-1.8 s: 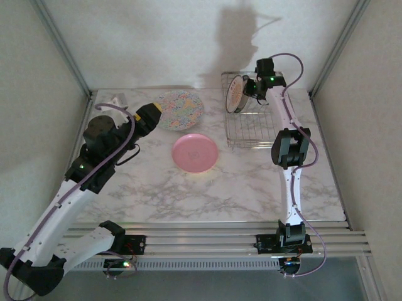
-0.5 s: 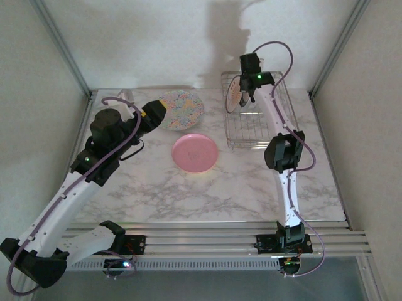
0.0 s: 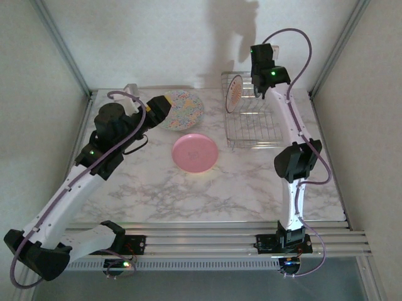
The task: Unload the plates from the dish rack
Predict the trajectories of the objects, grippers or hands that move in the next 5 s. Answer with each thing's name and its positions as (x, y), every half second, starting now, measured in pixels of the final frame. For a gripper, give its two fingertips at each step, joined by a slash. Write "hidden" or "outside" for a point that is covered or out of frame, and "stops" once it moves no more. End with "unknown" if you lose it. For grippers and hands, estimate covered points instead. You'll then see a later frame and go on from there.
white plate with dark green lettered rim: (257, 78) (252, 83) (247, 89) (242, 93) (237, 98) (232, 103) (220, 118) (203, 141) (194, 154) stops
robot's left gripper: (160, 105)/(169, 99) (189, 103)/(200, 96) (210, 111)/(221, 105) (211, 112)/(221, 105) (216, 107)/(217, 106) (214, 106)/(215, 105) (199, 123)/(199, 123) (178, 155)/(179, 154) (180, 157)/(180, 157) (181, 156)/(182, 156) (179, 155)/(187, 149)
robot's right gripper: (269, 74)/(270, 74) (290, 78)/(291, 78) (266, 92)/(267, 93) (255, 99)/(255, 100) (248, 105)/(249, 106) (246, 106)/(247, 108) (240, 107)/(254, 114) (226, 127)/(243, 125) (221, 131)/(239, 127) stops

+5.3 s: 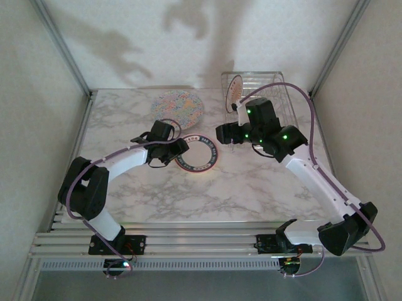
white plate with orange sunburst: (234, 94) (234, 94) (234, 94) (234, 94) (234, 94) (234, 94) (234, 92) (248, 81) (267, 83) (274, 102) (265, 108)
robot's left gripper: (175, 156)/(186, 149) (173, 149)/(185, 142) (168, 112)/(177, 105) (158, 113)/(165, 107) (155, 114)/(163, 108) (156, 114)/(164, 108) (156, 113)/(164, 107) (161, 111)/(168, 105) (186, 107)/(193, 102) (227, 111)/(235, 106) (239, 120)/(246, 115)
robot's right gripper: (219, 131)/(237, 127) (229, 111)/(247, 111) (239, 96)/(252, 98) (239, 91)/(247, 93) (239, 91)/(243, 92) (242, 91)/(243, 91) (242, 88)/(243, 88) (258, 70)/(258, 70) (281, 81)/(282, 81) (290, 106)/(291, 106) (279, 115)/(279, 116)

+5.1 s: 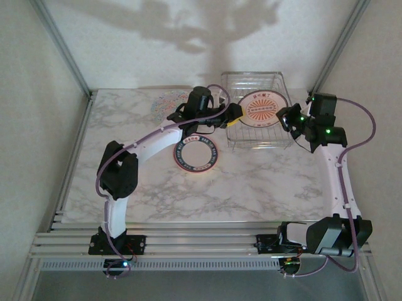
white plate with orange sunburst: (263, 108) (260, 107) (254, 110) (216, 113) (194, 145) (193, 150) stops
robot's left gripper: (240, 119)/(246, 115) (243, 113)/(243, 113) (238, 113)/(238, 113) (200, 119)/(200, 119) (178, 152)/(179, 151) (179, 155)/(179, 155) (182, 156)/(182, 156) (182, 156)/(182, 156) (181, 157)/(185, 153) (180, 157)/(186, 153) (176, 157)/(183, 153)
robot's right gripper: (277, 115)/(278, 116) (275, 115)/(275, 116) (274, 108)/(282, 122) (261, 118)/(276, 123) (242, 138)/(258, 134) (240, 137)/(257, 133) (238, 137)/(254, 133) stops

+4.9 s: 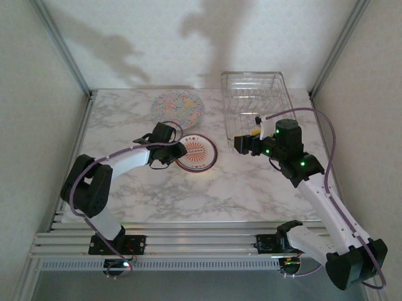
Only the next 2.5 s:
robot's left gripper: (177, 157)/(184, 153) (174, 157)/(182, 152) (164, 153)/(177, 146) (122, 140)/(139, 124) (97, 157)/(118, 146) (102, 153)/(123, 145)
robot's right gripper: (235, 138)/(251, 133) (235, 137)/(251, 132) (243, 133)/(262, 130) (276, 153)/(300, 161) (262, 153)/(284, 154) (263, 147)/(284, 148)

